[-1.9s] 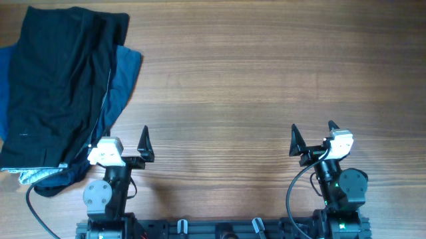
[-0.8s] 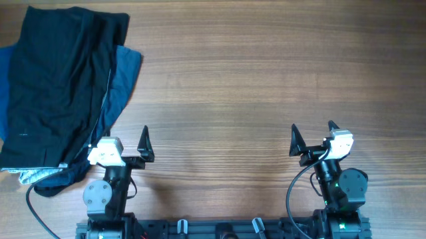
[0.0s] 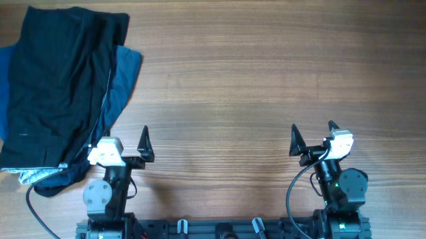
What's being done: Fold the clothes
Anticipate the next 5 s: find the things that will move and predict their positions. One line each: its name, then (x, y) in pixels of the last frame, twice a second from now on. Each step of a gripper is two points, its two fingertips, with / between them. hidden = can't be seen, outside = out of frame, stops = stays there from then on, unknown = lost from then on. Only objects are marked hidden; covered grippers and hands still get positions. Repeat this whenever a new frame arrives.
black shorts: (57, 86) (57, 86) (57, 86) (57, 86) (57, 86) (57, 86) (57, 86) (57, 86) (57, 86) (65, 81) (189, 23)
robot's left gripper: (111, 126)/(145, 127) (111, 126)/(145, 127) (111, 118)/(147, 125) (97, 10)/(134, 7) (110, 25)/(145, 20) (59, 106)/(89, 84) (59, 131)/(90, 111) (55, 143)/(82, 127) (67, 138)/(67, 137) (86, 20)/(86, 20) outside
robot's right gripper: (295, 125)/(328, 122) (300, 122)/(335, 119) (281, 130)/(314, 115) (295, 81)/(333, 58) (260, 51)/(279, 38) (255, 65)/(270, 60) (244, 74)/(262, 68) (245, 71)/(263, 65) (246, 65)/(265, 59) (253, 66)/(269, 63) (284, 71)/(306, 69)

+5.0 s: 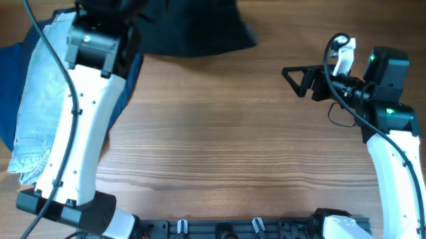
black shorts: (189, 23) (214, 54) (213, 48) (213, 45) (213, 47) (211, 48) (222, 60) (241, 80) (245, 112) (251, 114) (252, 103)
robot's left gripper: outside outside outside outside outside outside outside outside (135, 57)/(135, 57) (135, 71)/(135, 71) (161, 46)/(162, 46)
robot's right gripper: (284, 71)/(306, 69) (274, 85)/(287, 86) (264, 74)/(275, 76) (264, 74)/(276, 80) (260, 73)/(270, 79) (250, 93)/(251, 93) (286, 65)/(286, 65) (357, 36)/(357, 36) (375, 78)/(376, 78) (373, 87)/(374, 87) (357, 51)/(357, 51)

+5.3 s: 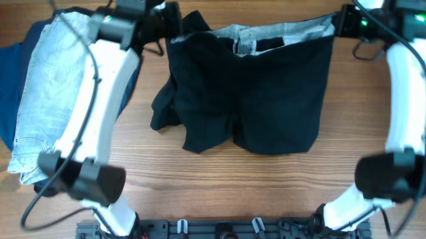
black shorts: (246, 87) (231, 69) (231, 69) (231, 69) (231, 69) (233, 75) (234, 76) stops
robot's left gripper: (175, 18)/(175, 18) (171, 11)/(202, 6) (147, 78)/(181, 73) (159, 109)/(188, 105) (159, 118)/(170, 116) (152, 112)/(153, 111) (152, 107)/(165, 104) (161, 116)/(167, 115) (191, 124)/(198, 124) (184, 133)/(201, 132) (192, 137)/(207, 139)
robot's right gripper: (331, 17)/(331, 17) (280, 12)/(307, 13) (289, 69)/(318, 77) (287, 105)/(309, 109) (292, 112)/(294, 112) (294, 109)/(307, 113) (282, 129)/(307, 136) (247, 142)/(270, 140) (252, 135)/(253, 135) (263, 140)/(272, 140) (275, 132)/(284, 134)

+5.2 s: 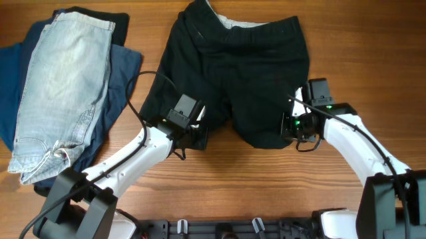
black shorts: (232, 79) (237, 78) (238, 78) (238, 78) (237, 79) (230, 85) (228, 87) (228, 87) (228, 87) (229, 90) (232, 96)
robot's left gripper: (201, 138)/(201, 138) (223, 119)/(224, 118) (168, 137)/(199, 128) (161, 133)/(187, 126) (167, 124)/(168, 123) (136, 125)/(145, 121) (135, 118)/(144, 114) stops
robot's right gripper: (277, 130)/(286, 132) (287, 127)/(296, 129) (284, 125)/(302, 130) (284, 120)/(302, 125) (284, 120)/(302, 124) (284, 120)/(302, 124) (284, 125)/(303, 130) (293, 130)/(293, 130) (294, 129)/(309, 135) (305, 147)/(305, 147) (297, 101)/(297, 101)

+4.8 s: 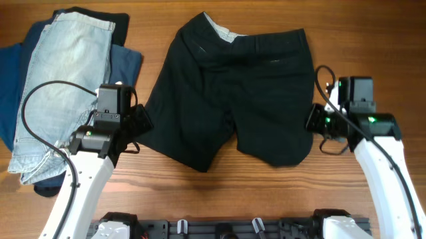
black shorts: (232, 95) (232, 96) (232, 96) (232, 96) (232, 96) (232, 96) (232, 96) (246, 95) (261, 94) (270, 93) (279, 91)
robot's left gripper: (137, 120)/(145, 116) (137, 120)/(145, 116) (135, 118)/(143, 114) (135, 118)/(143, 114) (135, 117)/(144, 113) (143, 121)/(151, 117) (144, 121)/(152, 117) (145, 119)/(153, 115) (148, 118)/(156, 114) (165, 114)/(177, 110) (172, 98)/(182, 95)
robot's right gripper: (305, 118)/(312, 121) (280, 125)/(292, 128) (261, 149)/(284, 148) (270, 145)/(270, 145) (288, 68)/(305, 72) (297, 26)/(317, 28) (289, 38)/(306, 38) (306, 43)/(306, 43) (360, 25)/(380, 39) (332, 27)/(360, 40) (329, 33)/(356, 45)

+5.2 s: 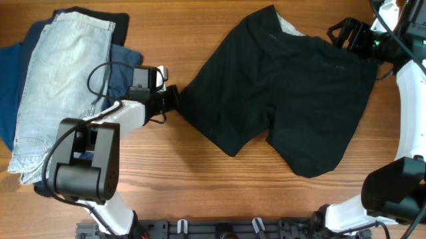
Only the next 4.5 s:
black shorts: (283, 91) (279, 83) (273, 76) (268, 74) (268, 74) (268, 74) (268, 74) (264, 76) (253, 78) (246, 80)
robot's left gripper: (181, 99)/(181, 99) (176, 50)/(176, 50) (167, 19)/(172, 17) (164, 71)/(189, 57) (200, 122)/(227, 121) (200, 126)/(225, 120) (220, 104)/(237, 98) (226, 121)/(226, 121) (197, 86)/(214, 86) (176, 120)/(204, 117)
robot's right gripper: (329, 32)/(357, 43) (329, 31)/(357, 43) (329, 32)/(357, 43) (328, 33)/(355, 43) (326, 34)/(353, 44) (325, 38)/(352, 47) stops

